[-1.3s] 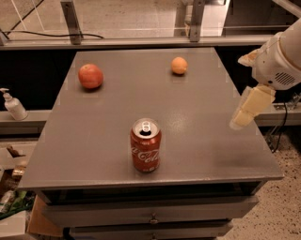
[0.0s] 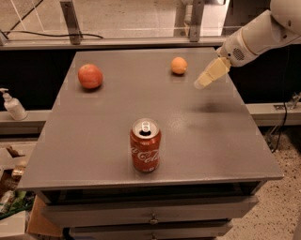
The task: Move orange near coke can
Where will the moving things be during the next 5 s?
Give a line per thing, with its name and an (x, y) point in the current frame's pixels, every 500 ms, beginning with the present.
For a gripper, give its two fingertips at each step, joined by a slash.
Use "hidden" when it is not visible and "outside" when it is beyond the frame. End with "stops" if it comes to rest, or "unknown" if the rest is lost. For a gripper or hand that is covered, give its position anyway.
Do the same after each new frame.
orange: (179, 66) (179, 66) (179, 66) (179, 66) (179, 66) (179, 66) (179, 66) (179, 65) (180, 66) (184, 64) (187, 68)
robot gripper: (197, 85)/(217, 51) (195, 84)/(215, 51) (190, 86)/(210, 53) (183, 85)/(205, 55) (178, 81)/(201, 54) (173, 78)/(197, 53) (171, 77)/(187, 58) (173, 75)/(179, 64) (176, 75)/(180, 65) (180, 74)/(184, 63) (184, 78)/(187, 67)

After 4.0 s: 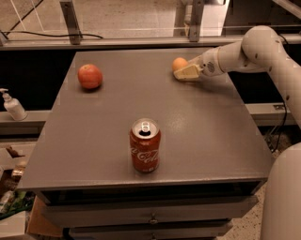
orange: (180, 66) (184, 64) (187, 68) (188, 72) (188, 75) (195, 80) (202, 90) (207, 103) (207, 109) (201, 118) (192, 129)
robot gripper: (176, 75)/(180, 65) (180, 74)/(184, 63) (184, 78)/(187, 67) (185, 83)/(188, 71) (186, 85)/(189, 73) (193, 91)/(195, 78) (201, 102)/(202, 87) (207, 117)/(207, 100) (207, 123)/(206, 105) (201, 132)/(200, 114) (193, 143)/(190, 123)

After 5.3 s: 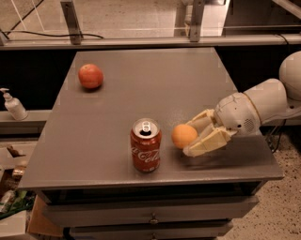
orange: (184, 136) (178, 145) (176, 148) (175, 149) (174, 150) (173, 146) (176, 144) stops
robot gripper: (186, 152)/(182, 130) (179, 161)/(176, 138) (178, 164)/(174, 141) (177, 165)/(173, 141) (177, 166)/(172, 141) (196, 181)/(169, 135) (196, 181)/(170, 134) stops

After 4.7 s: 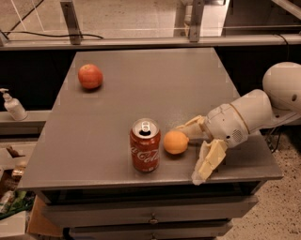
robot gripper: (196, 181)/(170, 132) (196, 181)/(170, 132) (196, 181)/(171, 131) (192, 179)/(171, 131) (179, 165)/(171, 131) (183, 171)/(171, 132) (179, 165)/(171, 133) (174, 157)/(170, 134) stops

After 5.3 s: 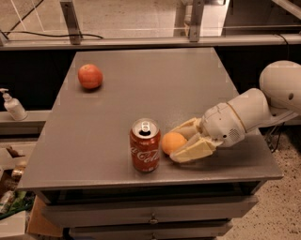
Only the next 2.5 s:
robot gripper: (172, 157)/(168, 135) (178, 168)/(167, 134) (190, 181)/(167, 129) (192, 172)/(170, 116) (202, 151)/(178, 93) (209, 137)/(184, 78)

